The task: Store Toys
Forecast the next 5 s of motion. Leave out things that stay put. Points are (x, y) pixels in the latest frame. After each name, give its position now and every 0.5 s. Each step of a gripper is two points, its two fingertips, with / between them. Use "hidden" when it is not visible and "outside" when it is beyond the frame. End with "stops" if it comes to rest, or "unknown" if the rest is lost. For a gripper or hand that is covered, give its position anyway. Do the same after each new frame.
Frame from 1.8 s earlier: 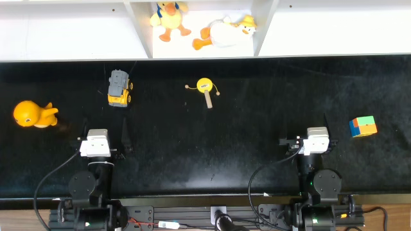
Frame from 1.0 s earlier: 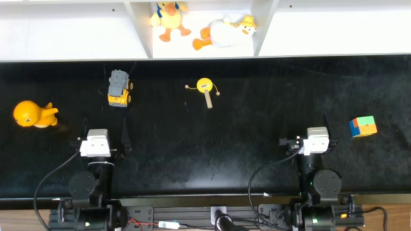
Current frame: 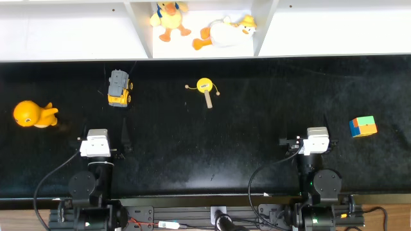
orange dinosaur toy: (35, 115) (35, 115) (35, 115) (35, 115) (35, 115) (33, 116) (39, 89) (39, 68) (39, 47) (41, 43) (42, 42)
robot's left gripper: (87, 119)/(123, 119) (79, 136)/(114, 131) (32, 122)/(69, 116) outside/(32, 117) (11, 116)/(44, 111) (24, 117)/(29, 116) (31, 91)/(37, 90) (32, 63)/(38, 62) (28, 44)/(34, 43) (32, 46)/(39, 44) (34, 42)/(41, 41)

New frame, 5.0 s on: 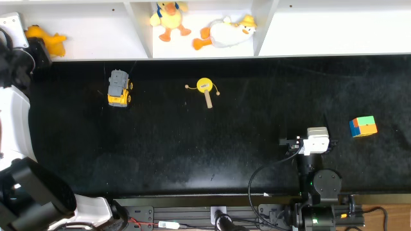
gray and yellow toy truck: (119, 89) (119, 89) (119, 89) (119, 89) (119, 89) (118, 91) (115, 95) (112, 99) (113, 70) (113, 42) (113, 30)
robot's left gripper: (34, 42)/(41, 41) (20, 44)/(54, 36) (25, 60)/(59, 52) (87, 102)/(119, 101) (99, 86)/(129, 87) (109, 87)/(126, 87) (110, 92)/(124, 92) (102, 97)/(118, 98) (100, 55)/(116, 56) (96, 30)/(127, 32) (92, 69)/(126, 71)

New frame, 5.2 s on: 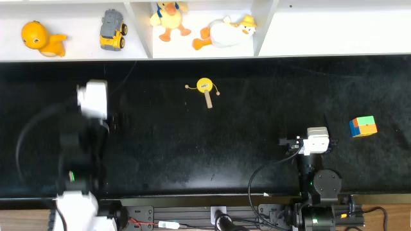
yellow rattle drum: (205, 90) (205, 90) (205, 90) (205, 90) (205, 90) (205, 90) (205, 90) (205, 90) (212, 89) (246, 87) (280, 84)
robot's left gripper: (88, 92)/(123, 93) (89, 120)/(124, 119) stops
robot's right gripper: (286, 116)/(324, 113) (286, 116)/(324, 113) (286, 116)/(324, 113) (286, 116)/(324, 113) (286, 116)/(324, 113) (270, 124)/(304, 114) (239, 125)/(270, 118) (203, 117)/(232, 108) (196, 104)/(220, 97) (207, 103)/(210, 102) (269, 108)/(272, 108)

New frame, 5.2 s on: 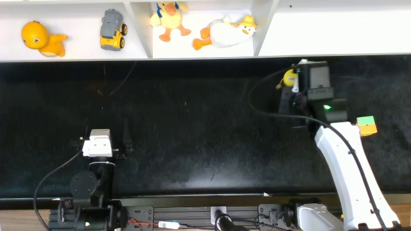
yellow rattle drum: (293, 83) (286, 56) (283, 31) stops
multicolored puzzle cube: (363, 126) (363, 126) hidden hidden (363, 126) (363, 126) hidden (363, 126) (363, 127) (364, 124) (370, 90)
robot's right gripper: (291, 96)/(295, 96) (287, 69)/(290, 69) (284, 44)/(287, 43) (272, 47)/(295, 42) (282, 102)/(316, 96) (287, 119)/(324, 114) (336, 132)/(374, 129) (351, 132)/(383, 130) (353, 127)/(381, 127) (354, 130)/(370, 131) (356, 94)/(373, 95)

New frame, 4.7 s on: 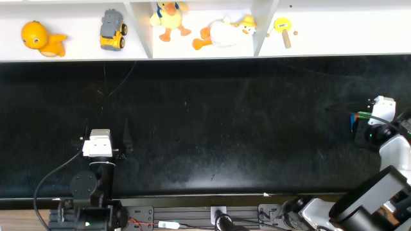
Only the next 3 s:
multicolored puzzle cube: (364, 123) (374, 69) (360, 32) (349, 30) stops
robot's right gripper: (355, 126)/(371, 128) (363, 71)/(382, 72) (349, 31)/(370, 32) (335, 53)/(368, 55) (289, 107)/(323, 104) (286, 117)/(321, 115) (288, 115)/(325, 114)

